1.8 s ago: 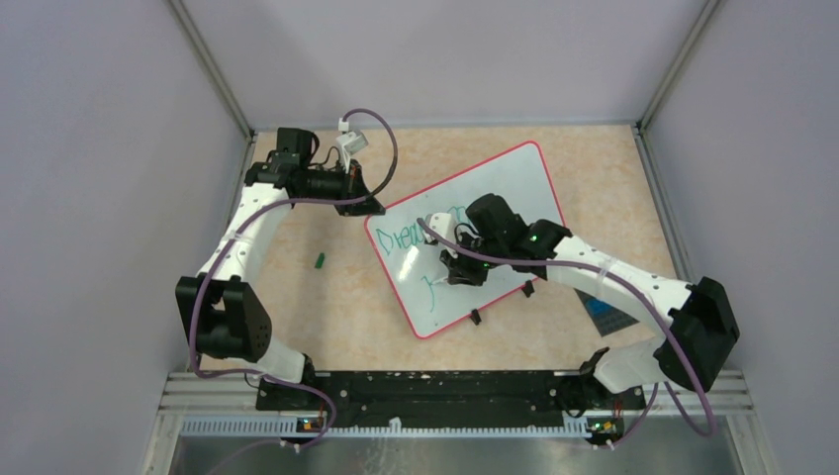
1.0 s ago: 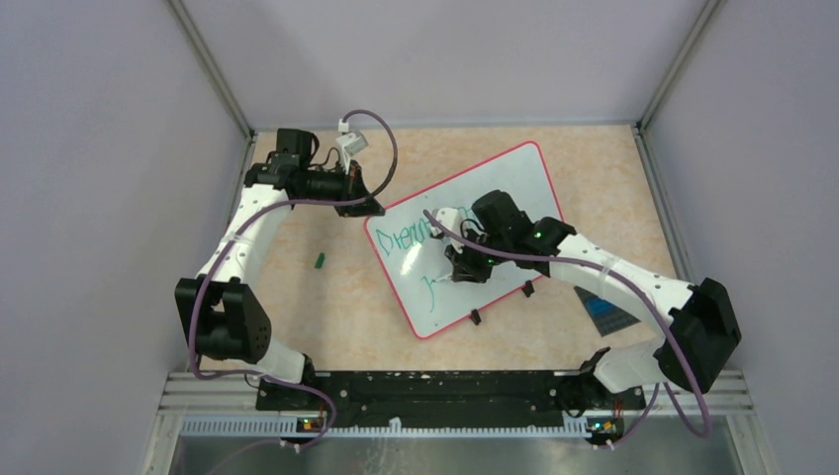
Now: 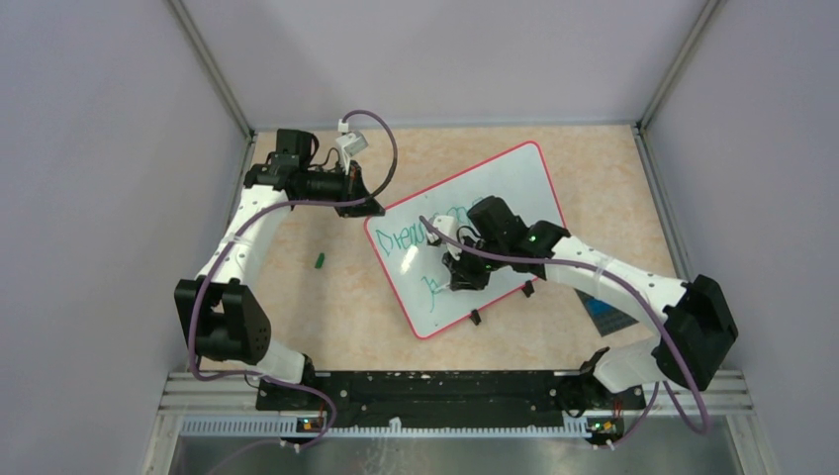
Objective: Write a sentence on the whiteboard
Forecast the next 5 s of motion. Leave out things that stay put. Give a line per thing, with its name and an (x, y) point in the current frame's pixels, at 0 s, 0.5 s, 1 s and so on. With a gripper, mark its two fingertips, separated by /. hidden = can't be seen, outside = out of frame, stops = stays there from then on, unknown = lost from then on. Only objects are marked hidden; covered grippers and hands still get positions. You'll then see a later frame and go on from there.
white marker pen: (451, 285) (461, 277) (461, 274) (459, 277) (466, 286) (467, 278) (462, 276) (463, 276) (470, 271) stops
robot's right gripper: (452, 285)/(452, 283) (462, 277)/(463, 274) (463, 274)/(463, 271) (460, 276)/(460, 274) (467, 287)/(468, 284) (468, 272)/(469, 270) (463, 272)/(464, 270) (463, 277)/(464, 275) (471, 271)/(471, 268) stops

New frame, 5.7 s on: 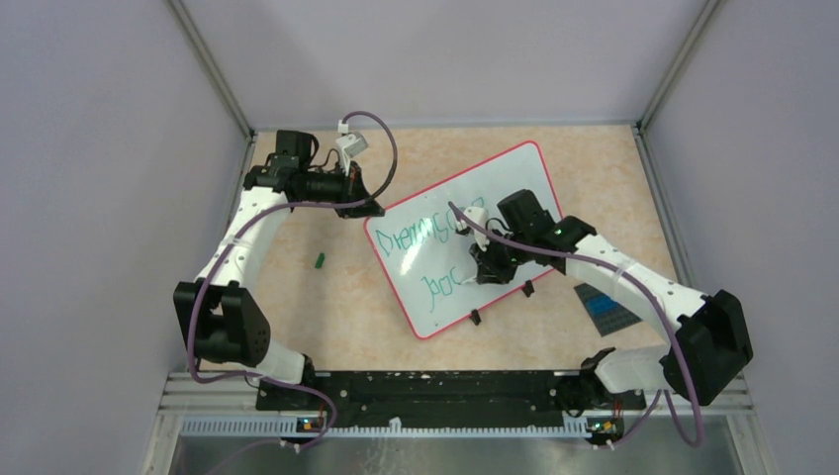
white marker pen: (477, 278) (474, 283) (478, 278) (481, 266) (479, 266) (483, 273) (488, 282) (480, 288) (486, 276) (489, 269) (491, 266)
robot's right gripper: (479, 278)/(480, 275) (476, 286)/(477, 284) (479, 279)/(480, 276) (483, 263)/(484, 261) (479, 264)/(480, 262) (485, 272)/(486, 269) (491, 280)/(492, 278) (481, 288)/(482, 286) (494, 277)/(494, 275) (489, 265)/(490, 263) (494, 264)/(495, 262)

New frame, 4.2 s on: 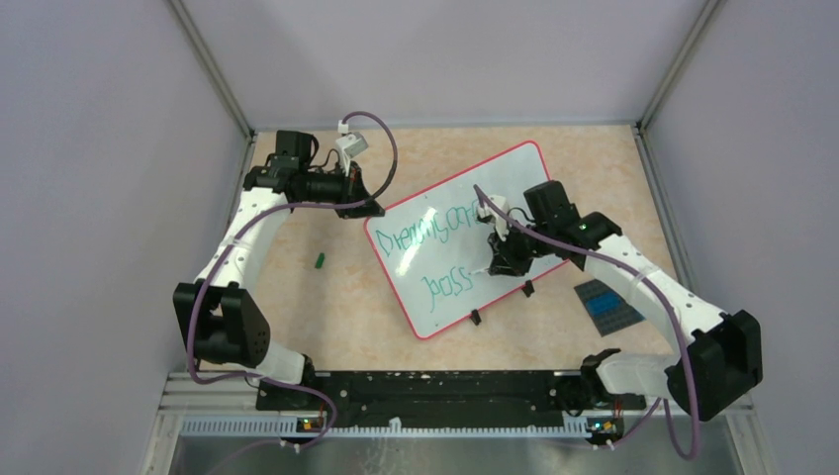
white marker pen: (489, 270) (490, 268) (494, 265) (496, 275) (494, 261) (490, 257) (491, 259) (497, 254) (496, 252) (502, 275) (498, 267)
robot's right gripper: (491, 269)/(492, 267) (490, 266)/(491, 264) (497, 264)/(498, 262) (496, 274)/(497, 272) (498, 267)/(499, 265) (491, 255)/(492, 253) (491, 263)/(492, 260) (499, 253)/(500, 251) (498, 252)/(499, 250) (504, 276)/(505, 274) (501, 266)/(502, 264)

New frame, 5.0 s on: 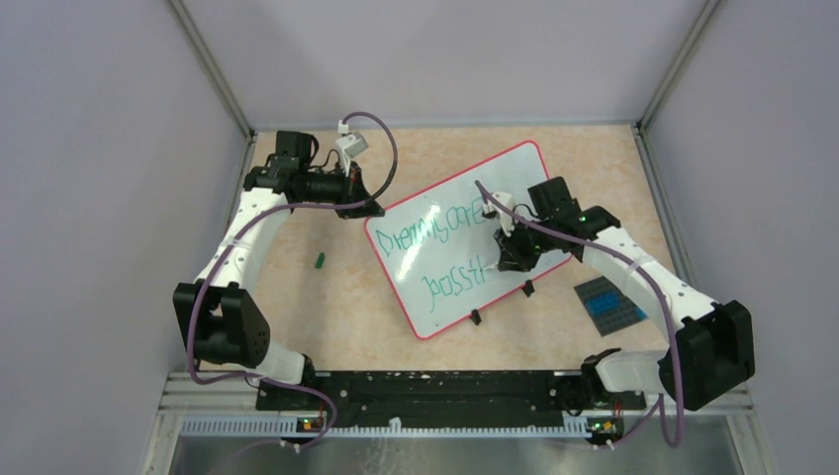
white marker pen: (498, 266) (503, 262) (505, 271) (502, 275) (505, 259) (506, 253) (507, 254) (510, 268) (515, 266) (514, 260) (513, 258)
robot's right gripper: (500, 265)/(502, 263) (506, 262)/(507, 260) (505, 271)/(506, 269) (502, 275)/(503, 273) (509, 256)/(510, 254) (508, 254)/(509, 252) (508, 251)/(509, 249) (512, 267)/(513, 265) (517, 265)/(518, 263) stops

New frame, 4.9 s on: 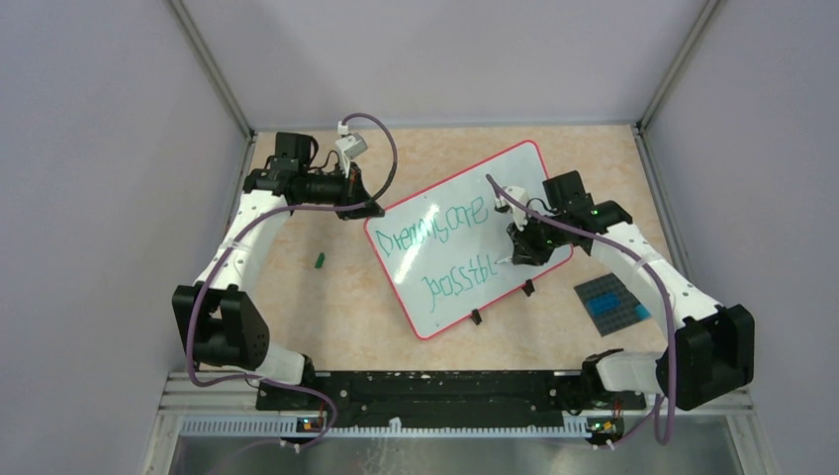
white marker pen: (513, 258) (518, 256) (517, 251) (513, 253) (518, 260) (523, 264) (525, 261) (526, 260) (522, 251) (513, 238) (505, 224)
robot's left gripper: (385, 213)/(385, 213) (385, 213)/(385, 213) (385, 213)/(385, 213) (384, 213)/(384, 213) (384, 213)/(384, 213) (384, 213)/(384, 213) (384, 214)/(384, 214) (384, 214)/(384, 214) (382, 217)/(389, 224) (334, 160)/(356, 174) (290, 238)/(309, 241)
robot's right gripper: (515, 259)/(516, 257) (523, 258)/(524, 256) (521, 249)/(522, 247) (514, 252)/(515, 250) (518, 269)/(519, 267) (523, 260)/(525, 258) (528, 255)/(529, 253) (528, 260)/(530, 258) (525, 255)/(526, 253) (516, 237)/(517, 235) (507, 223)/(508, 221)

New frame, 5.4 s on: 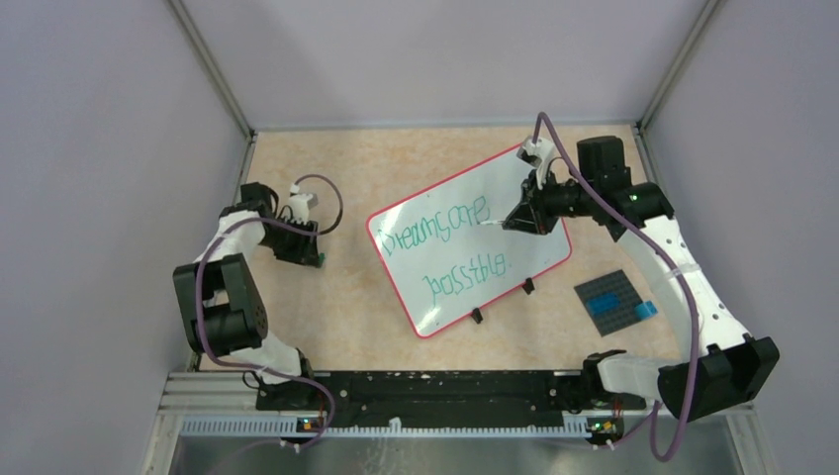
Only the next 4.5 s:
white marker pen: (502, 223) (502, 222) (502, 222) (499, 214) (492, 224) (487, 244) (481, 254) (475, 256) stops
green marker cap: (320, 261) (320, 261) (313, 260) (298, 185) (379, 168) (418, 228) (431, 259) (435, 263) stops
robot's left gripper: (308, 262)/(320, 265) (315, 263)/(324, 266) (317, 262)/(317, 262) (291, 187)/(291, 187) (379, 165)/(379, 165) (423, 247)/(423, 247) (427, 262)/(427, 262) (429, 264)/(429, 264) (431, 266)/(431, 266) (434, 269)/(434, 269)
robot's right gripper: (505, 222)/(506, 220) (505, 221)/(506, 219) (505, 221)/(506, 219) (501, 213)/(503, 212) (493, 221)/(494, 220) (491, 248)/(491, 247) (483, 253)/(483, 252) (476, 257)/(476, 256) stops

